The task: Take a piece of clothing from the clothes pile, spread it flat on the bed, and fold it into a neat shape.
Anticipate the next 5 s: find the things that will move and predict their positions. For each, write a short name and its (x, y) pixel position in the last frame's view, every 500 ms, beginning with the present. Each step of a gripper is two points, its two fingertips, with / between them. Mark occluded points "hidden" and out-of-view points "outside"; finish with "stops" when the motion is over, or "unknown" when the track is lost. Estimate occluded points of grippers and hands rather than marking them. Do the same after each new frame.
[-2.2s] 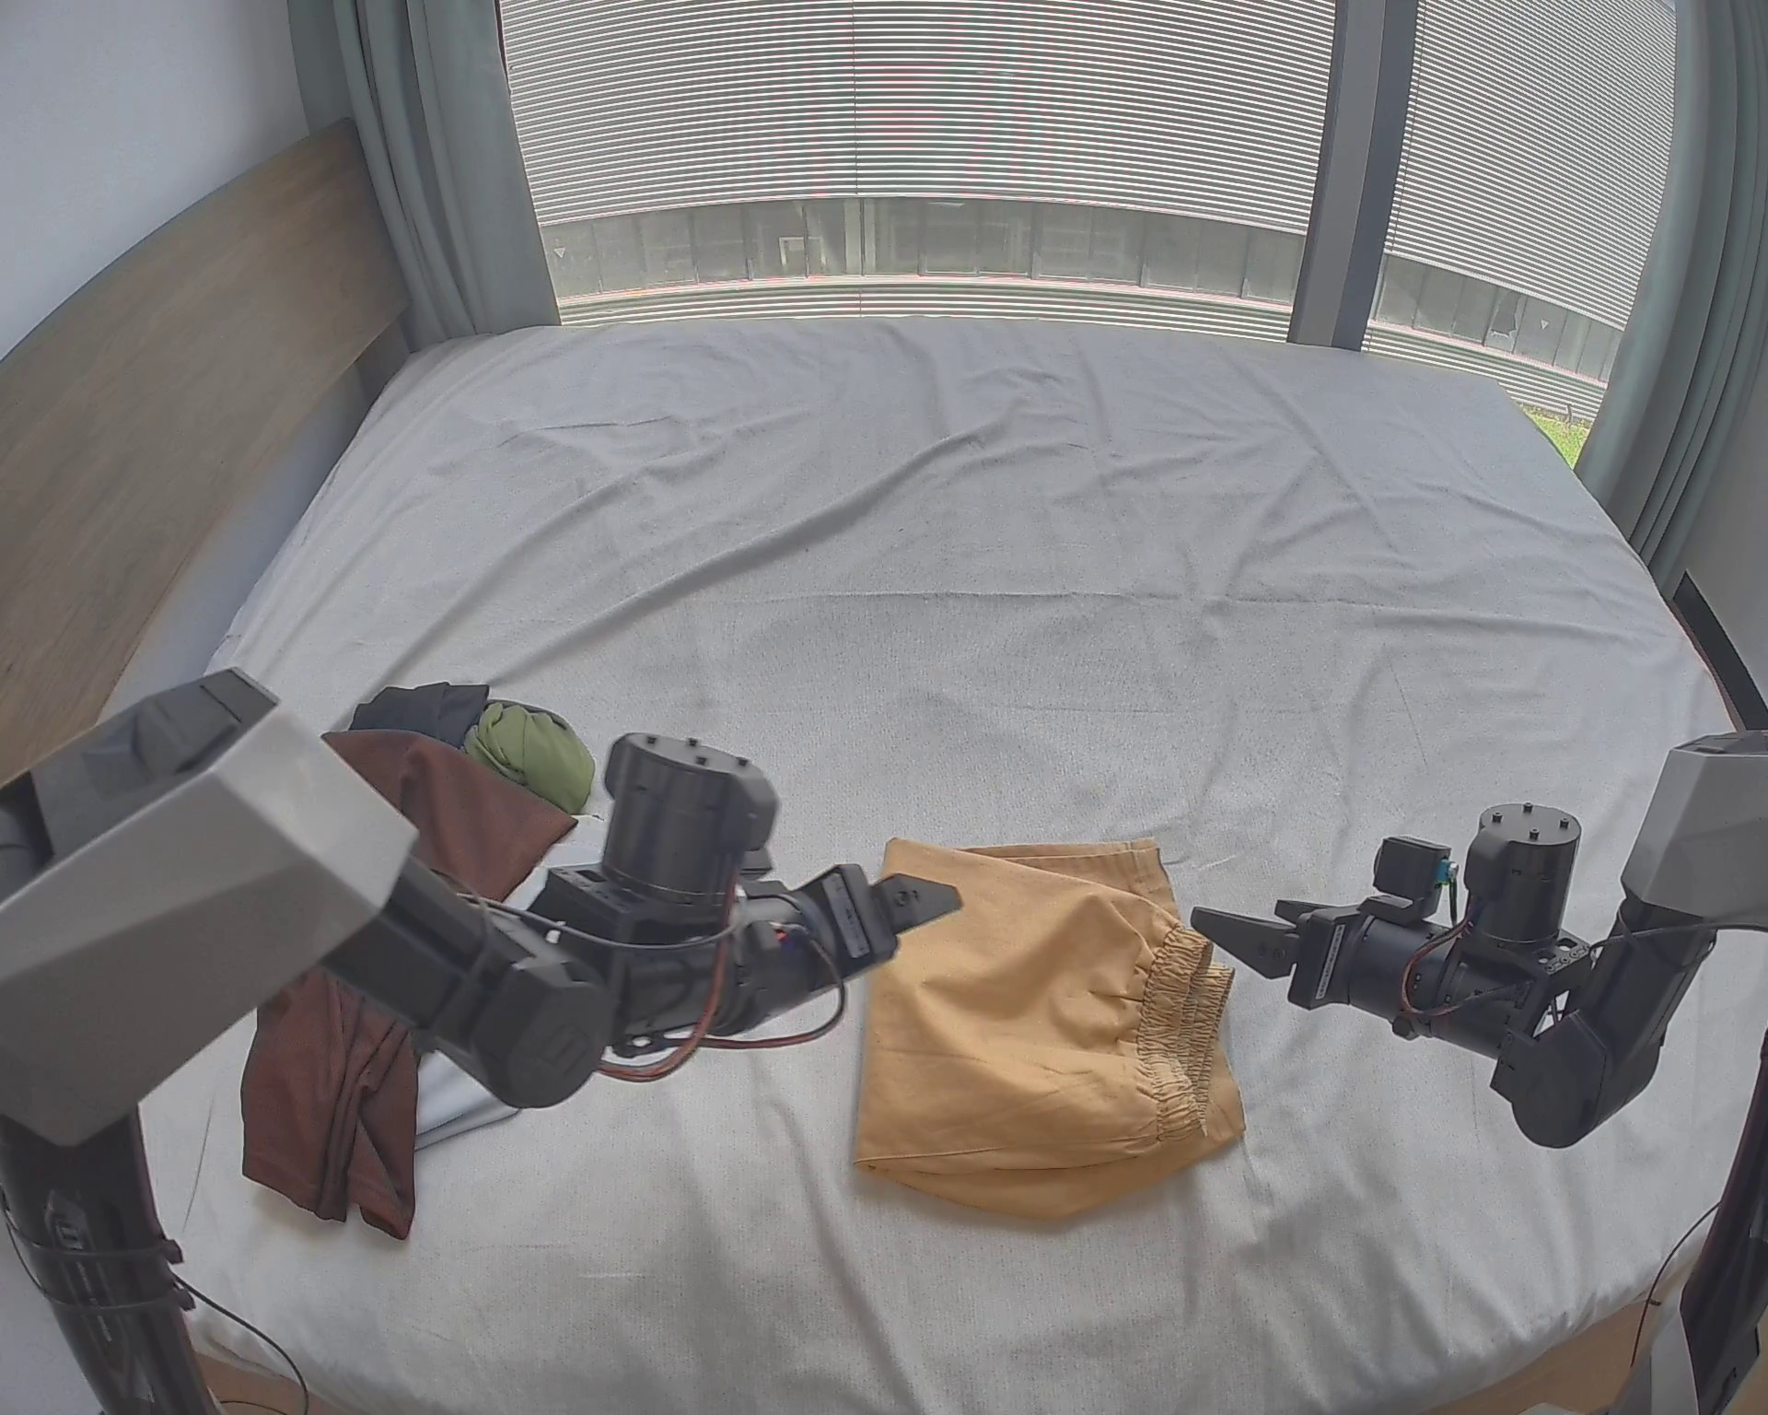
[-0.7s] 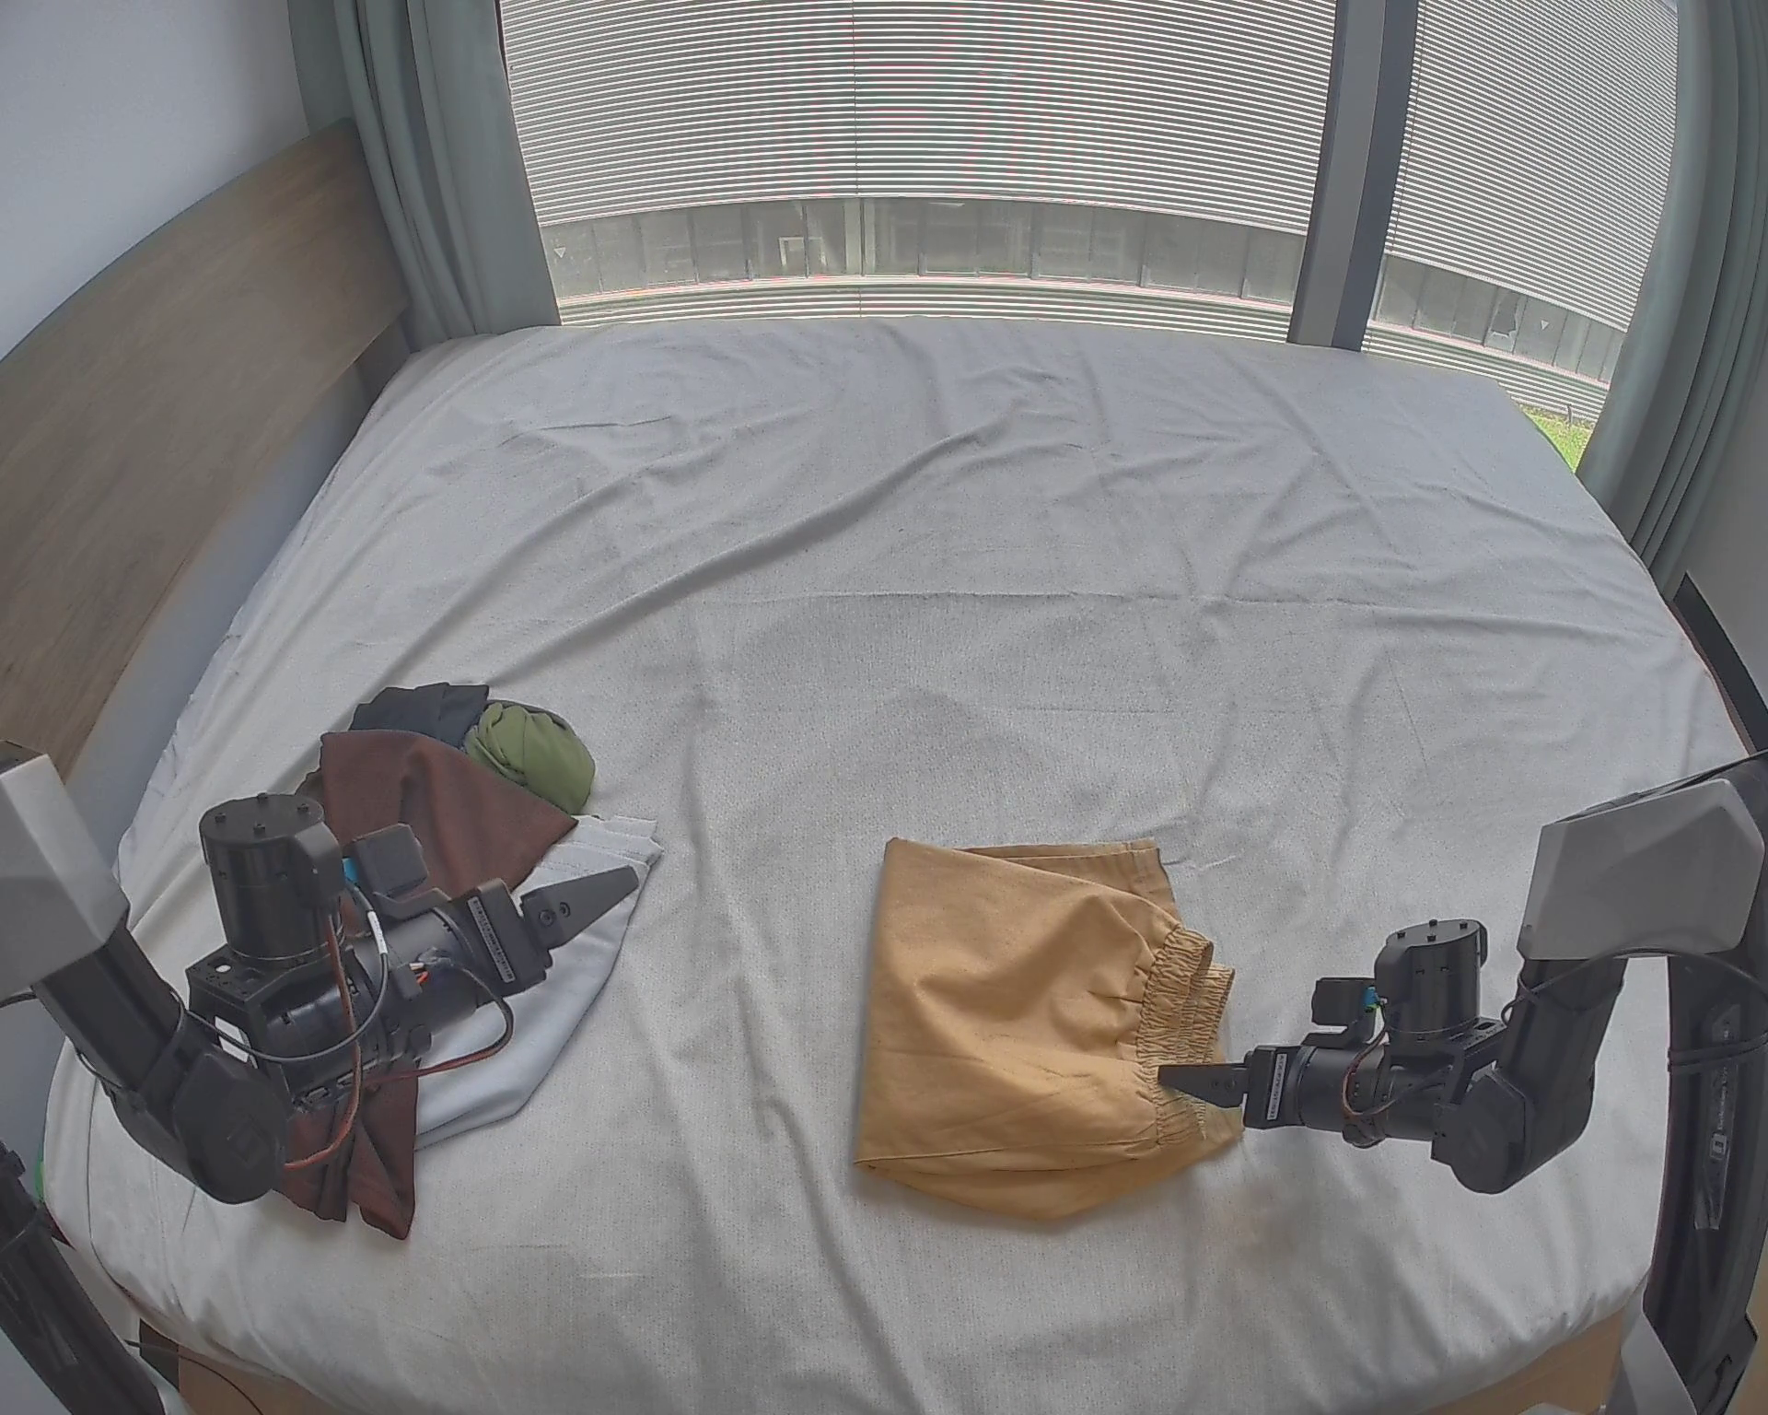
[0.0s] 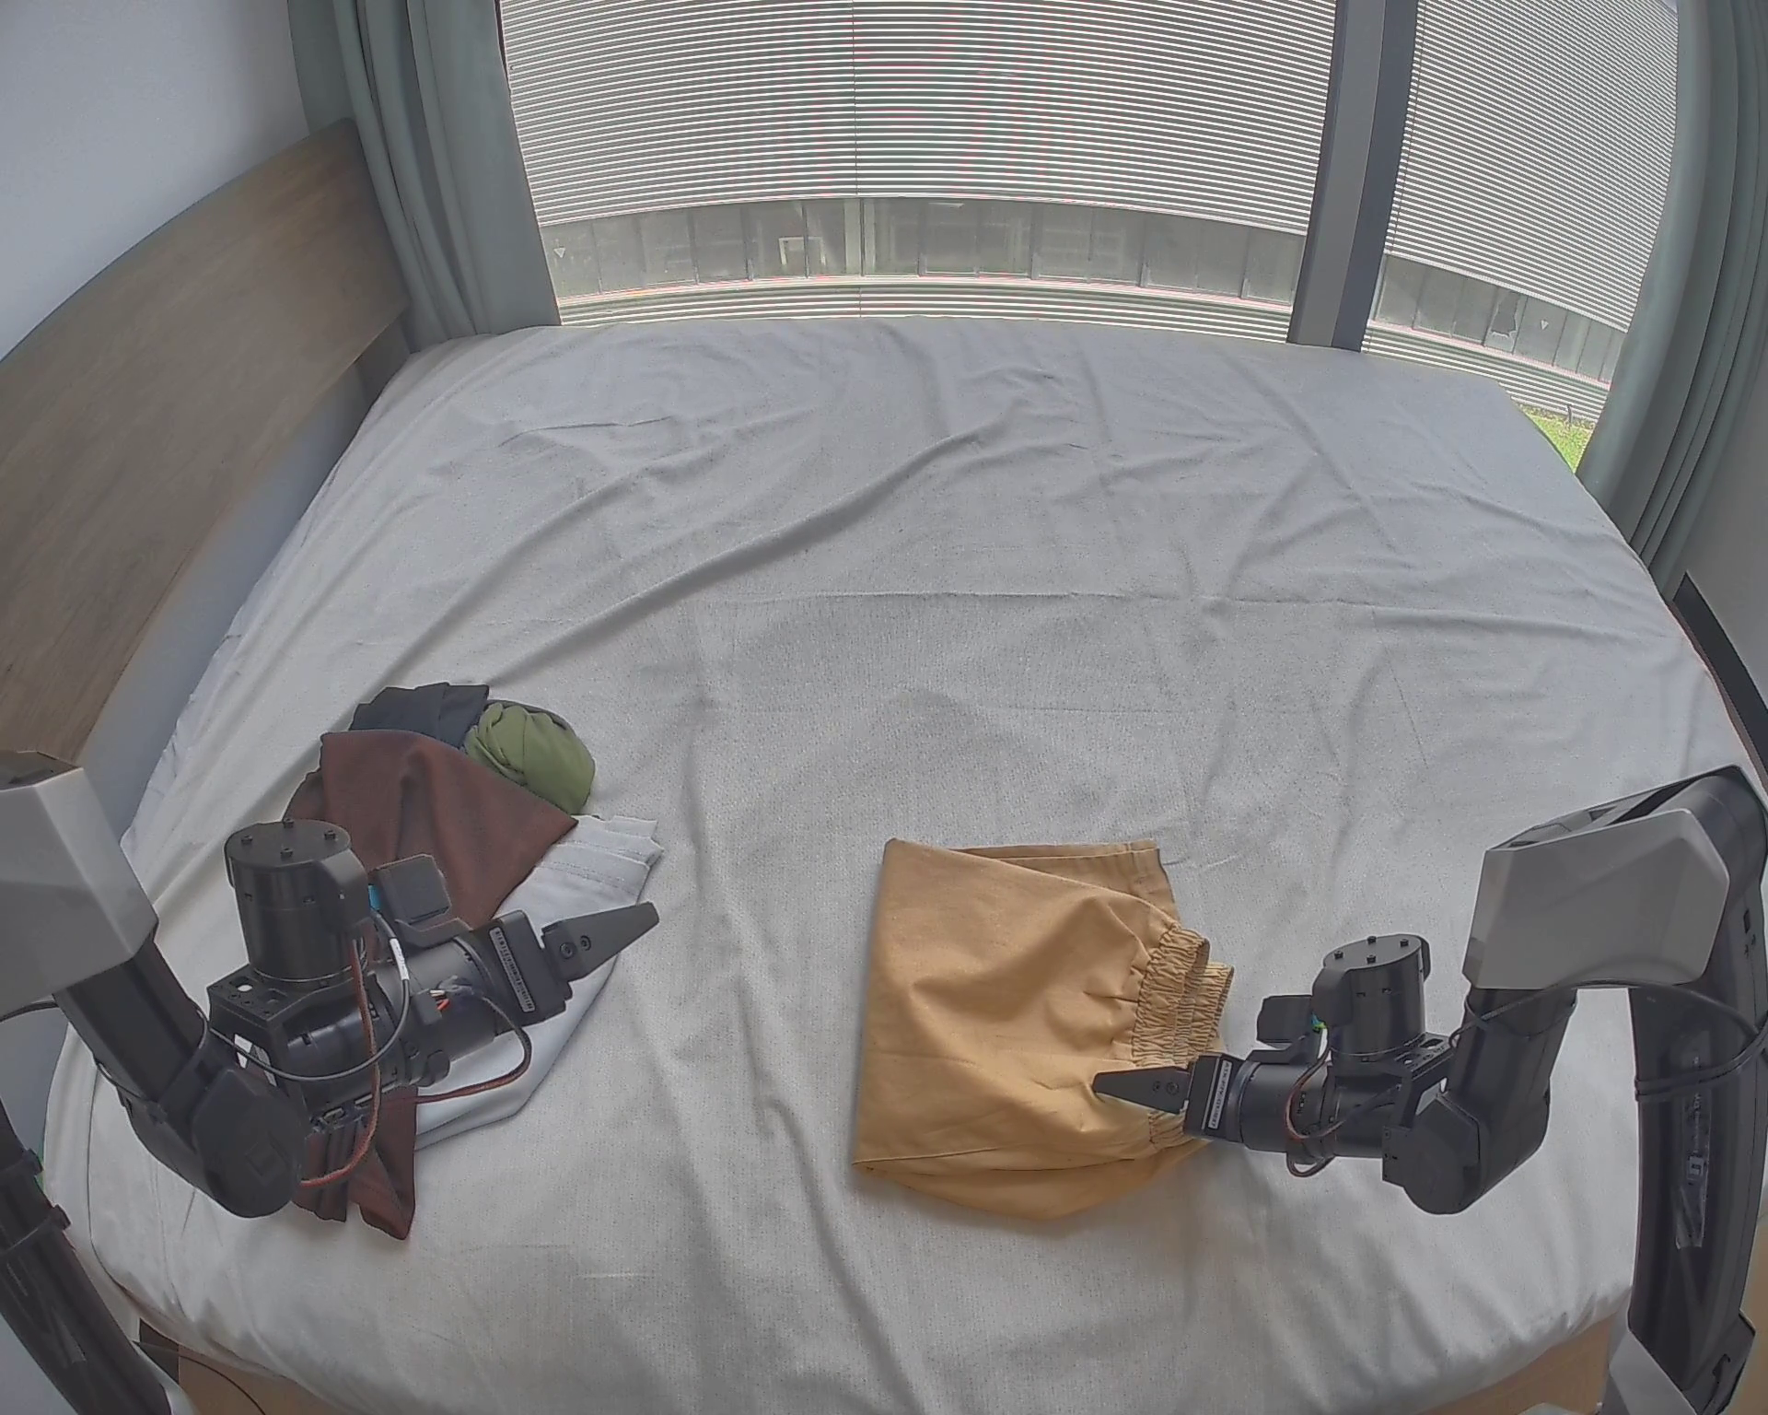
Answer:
folded tan shorts: (1039, 1028) (1036, 1028) (1028, 1025) (1011, 1017) (994, 987) (968, 915) (928, 810) (898, 732) (880, 681) (885, 742) (905, 803)
robot's right gripper: (1099, 1076)/(1177, 1096) (1096, 1076)/(1171, 1094) (1118, 1082)/(1137, 1086) (1081, 1042)/(1097, 1042) (1057, 962)/(1071, 961) (1019, 856)/(1034, 858) (968, 723)/(985, 731) (936, 600)/(954, 611) (919, 569)/(935, 581) (914, 677)/(931, 689) (982, 697)/(999, 708)

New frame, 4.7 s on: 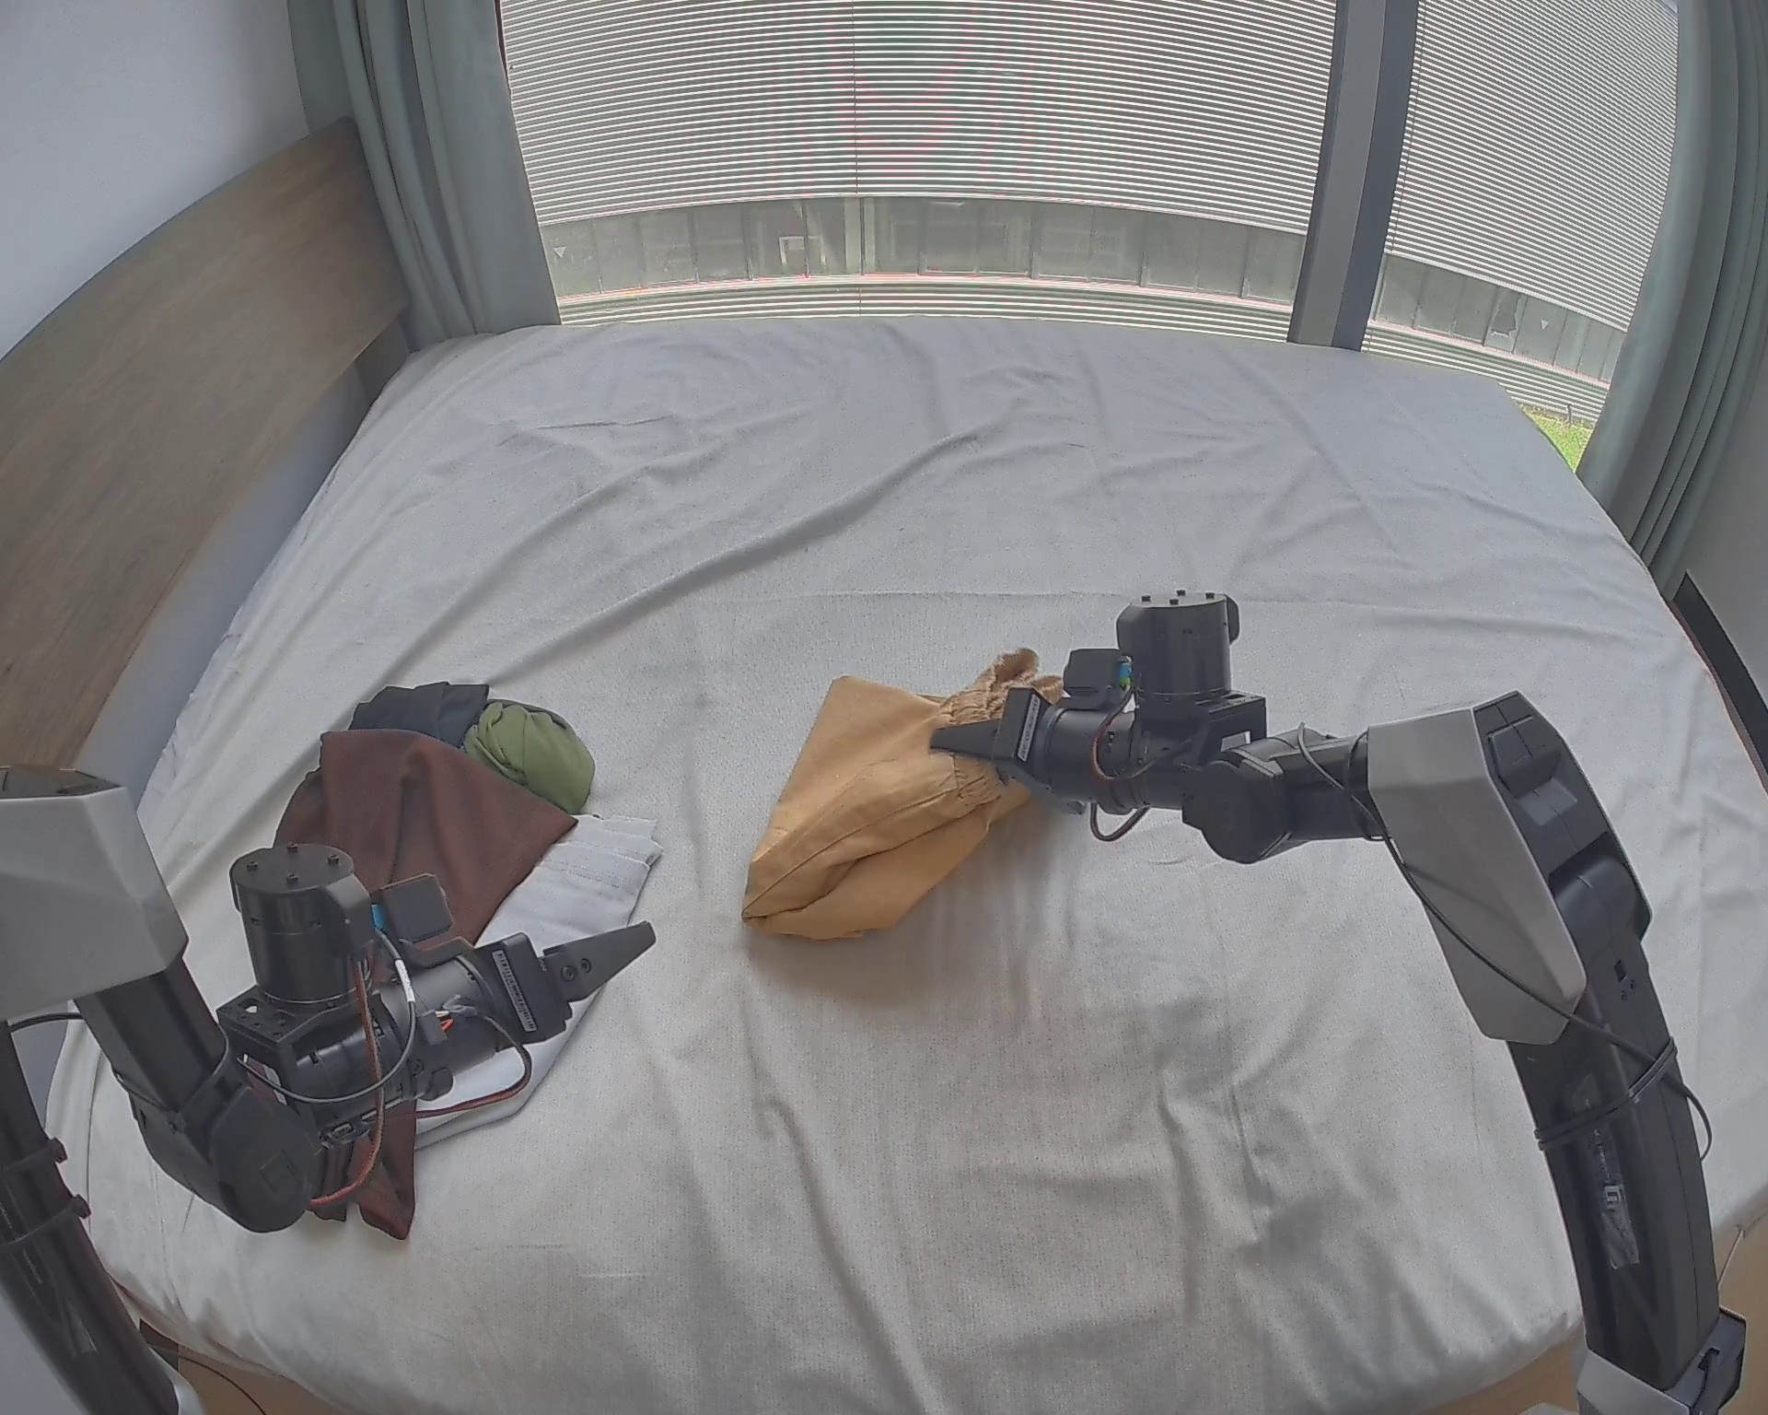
folded tan shorts: (892, 796) (913, 808) (931, 820) (940, 827) stops
robot's left gripper: (554, 957)/(647, 931) (555, 959)/(648, 933) (557, 959)/(649, 933) (558, 959)/(650, 933) (558, 954)/(650, 928) (557, 951)/(649, 925) (556, 948)/(648, 922) (523, 868)/(613, 837) (380, 830)/(462, 821) (188, 985)/(251, 1052) (92, 1169)/(209, 1242)
robot's right gripper: (938, 730)/(955, 741) (992, 716)/(1010, 726) (1001, 811)/(1022, 821) (1032, 805)/(1113, 837) (1086, 658)/(1167, 701) (946, 727)/(1033, 760) (962, 808)/(1047, 837) (1047, 642)/(1142, 677) (1425, 558)/(1486, 589) (1746, 914)/outside (1700, 1137)/outside

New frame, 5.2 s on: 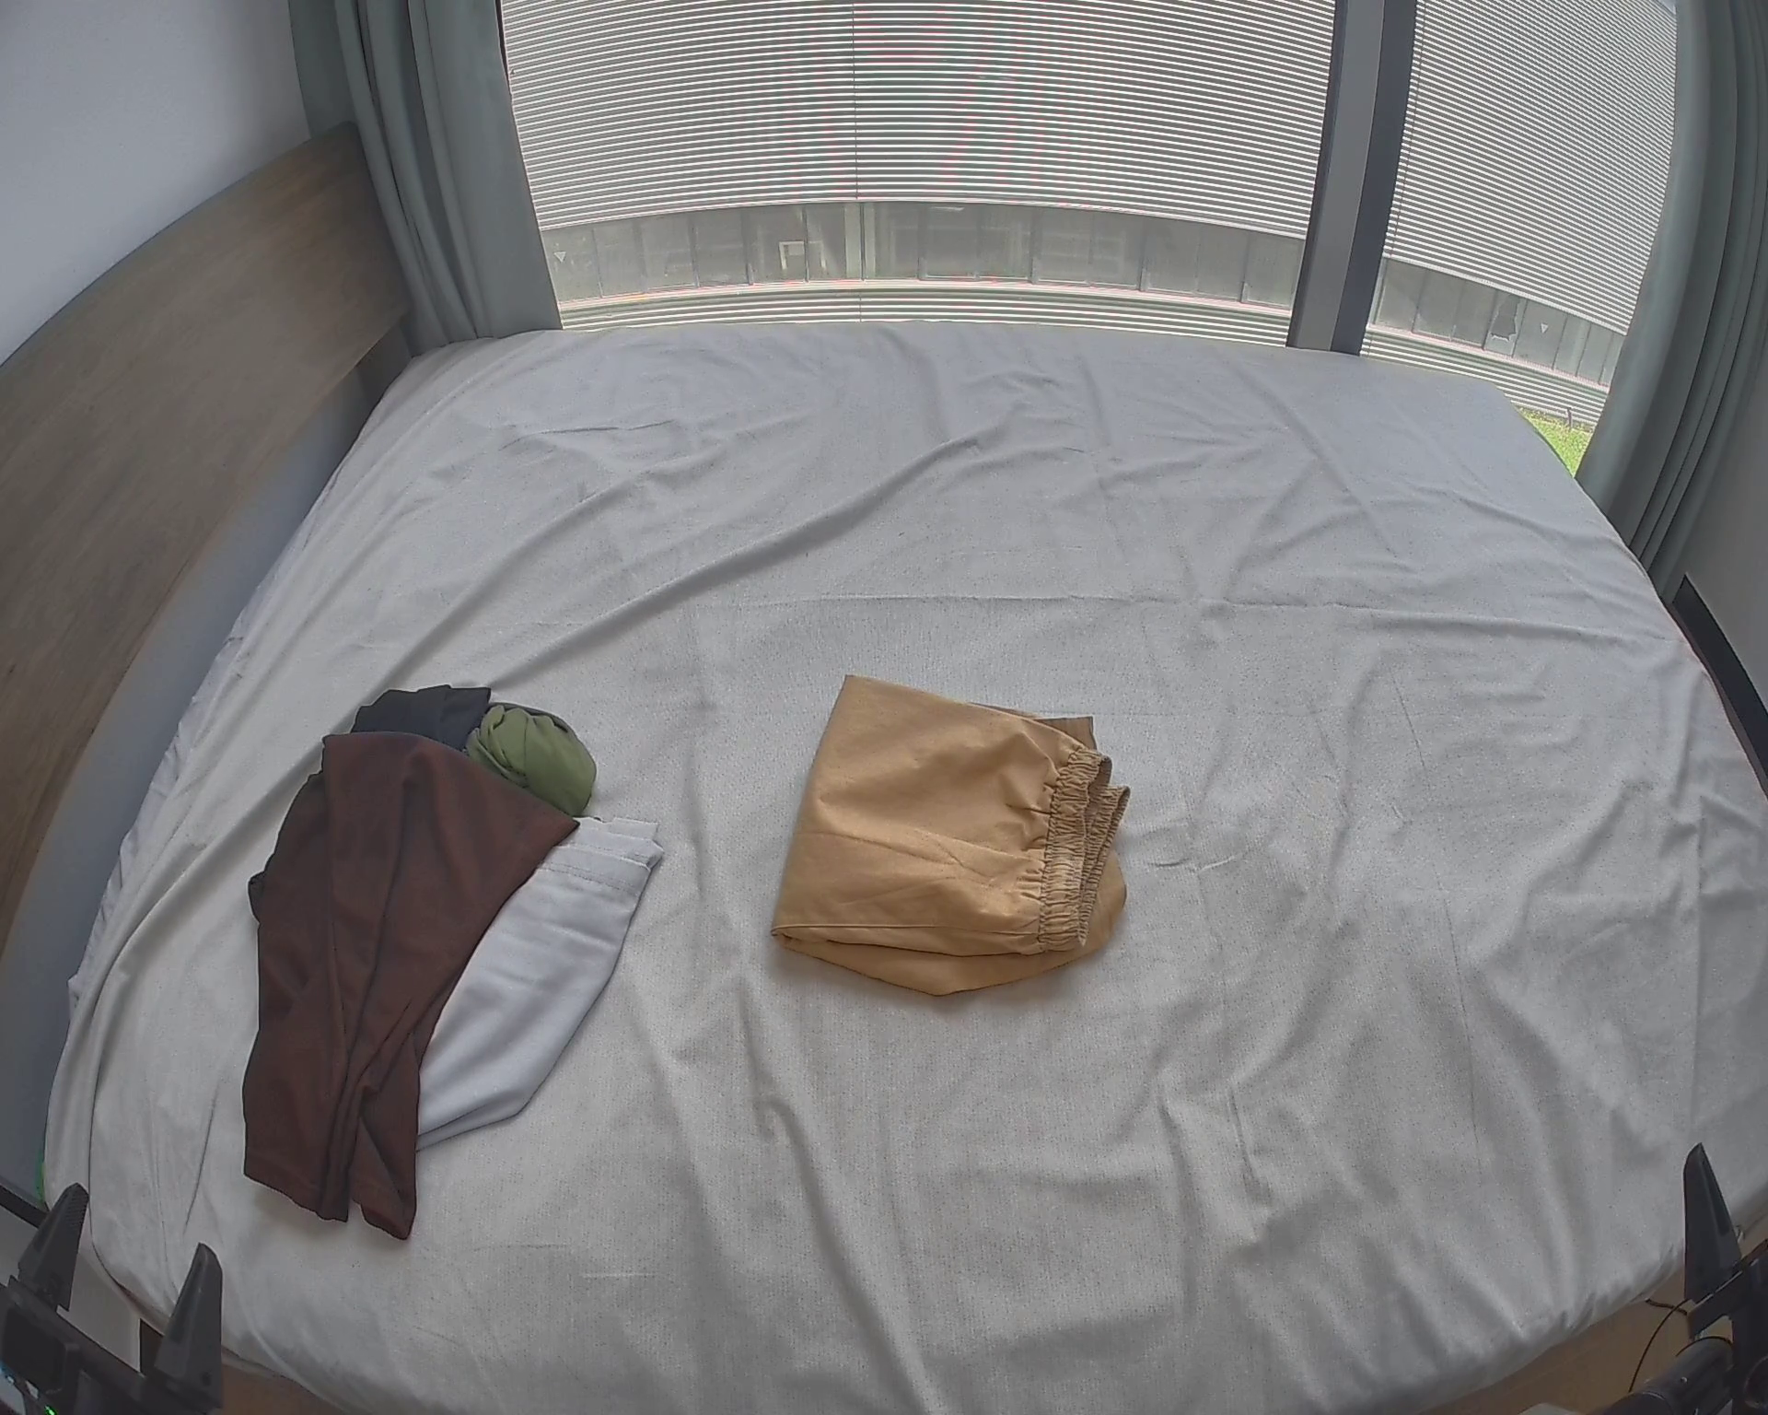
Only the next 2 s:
robot's right gripper: (1703, 1140)/outside (1703, 1144)/outside (1704, 1143)/outside (1676, 1171)/(1765, 1114) (1672, 1175)/(1763, 1114)

